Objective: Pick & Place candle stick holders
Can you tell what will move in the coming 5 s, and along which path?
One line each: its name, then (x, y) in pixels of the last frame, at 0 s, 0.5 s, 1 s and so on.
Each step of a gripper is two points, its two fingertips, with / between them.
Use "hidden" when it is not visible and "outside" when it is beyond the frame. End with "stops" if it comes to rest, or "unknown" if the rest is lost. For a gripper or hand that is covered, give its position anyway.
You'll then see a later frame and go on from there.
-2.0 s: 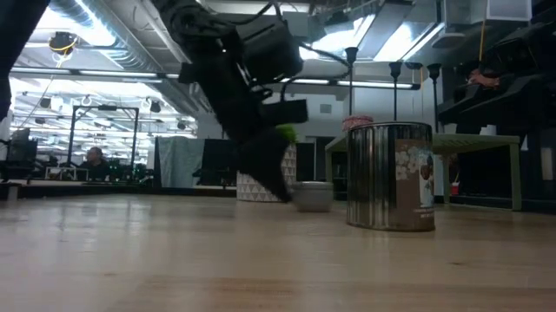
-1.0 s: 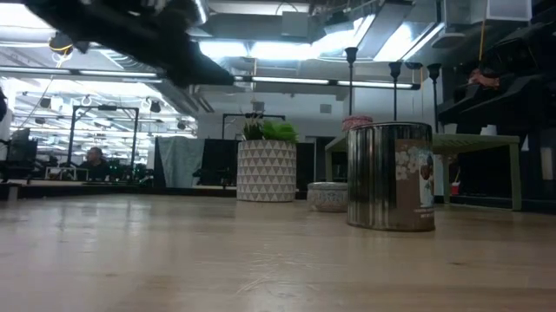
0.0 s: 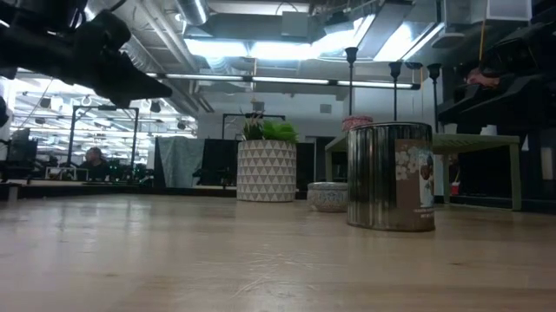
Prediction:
robot's left gripper: (172, 92)/(172, 92) (158, 100)/(158, 100) (158, 98)/(158, 98) (149, 113)/(149, 113) (148, 102)/(148, 102) (148, 96)/(148, 96) stops
robot's right gripper: (463, 115)/(441, 116) (463, 115)/(441, 116) (463, 115)/(441, 116) (463, 115)/(441, 116) (463, 115)/(441, 116) (463, 115)/(441, 116) (463, 115)/(441, 116) (477, 100)/(450, 110) (473, 3)/(445, 28) outside/(450, 6) outside/(448, 11)

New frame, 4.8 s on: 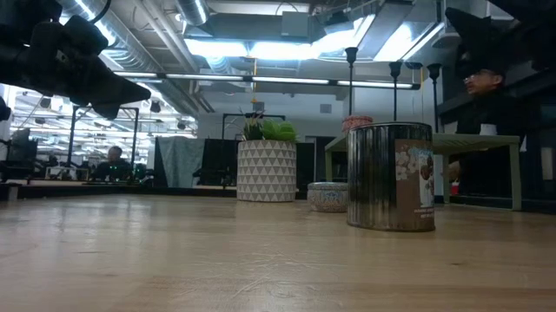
robot's right gripper: outside/(449, 7) (474, 20)/(443, 48) (436, 83)/(421, 105) (426, 128)/(418, 141) (411, 156)/(402, 159) (393, 183)/(386, 178) (392, 200)/(384, 193) (390, 208)/(384, 200) (379, 186)/(378, 187) (379, 144)/(377, 155) (388, 96)/(385, 115)

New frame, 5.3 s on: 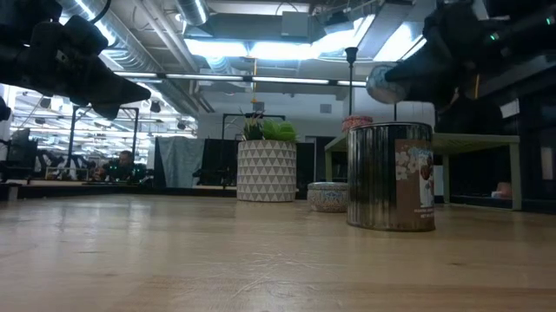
small blue patterned candle tin: (387, 84) (396, 83) (409, 112) hidden hidden hidden hidden hidden hidden hidden hidden
robot's right gripper: (387, 77)/(387, 96) (388, 83)/(404, 90) (400, 113)/(422, 118) (397, 130)/(419, 131) (398, 131)/(423, 132) (396, 130)/(423, 132) (387, 111)/(416, 116) (372, 78)/(391, 87) (371, 93)/(375, 93) (364, 113)/(365, 113) (381, 105)/(381, 105)

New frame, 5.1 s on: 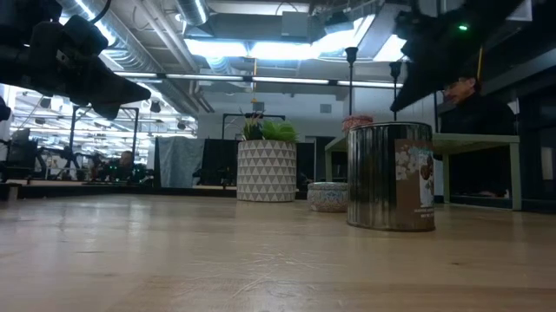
robot's right gripper: (394, 108)/(394, 108) (382, 91)/(382, 91) (365, 106)/(366, 106) (364, 117)/(365, 117) (367, 123)/(367, 123) (368, 123)/(368, 124) (352, 100)/(353, 100) (349, 92)/(349, 92) (343, 118)/(347, 124) (346, 144)/(351, 145) (360, 160)/(361, 163)

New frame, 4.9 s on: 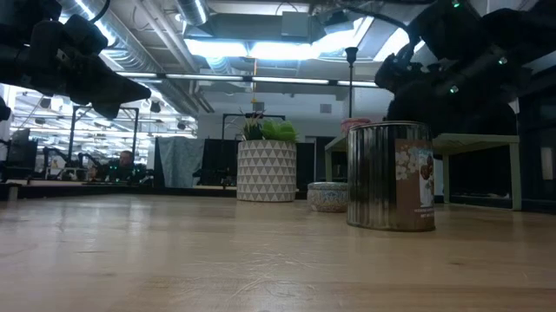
ribbed metal can with brown label: (391, 177) (391, 177) (387, 176) (382, 174) (374, 173) stops
robot's right gripper: (356, 155)/(357, 158) (369, 167)/(371, 172) (369, 155)/(368, 163) (348, 158)/(347, 166) (318, 135)/(321, 146) (317, 150)/(327, 157) (320, 162)/(335, 165) (322, 183)/(338, 181) (320, 194)/(336, 190) stops

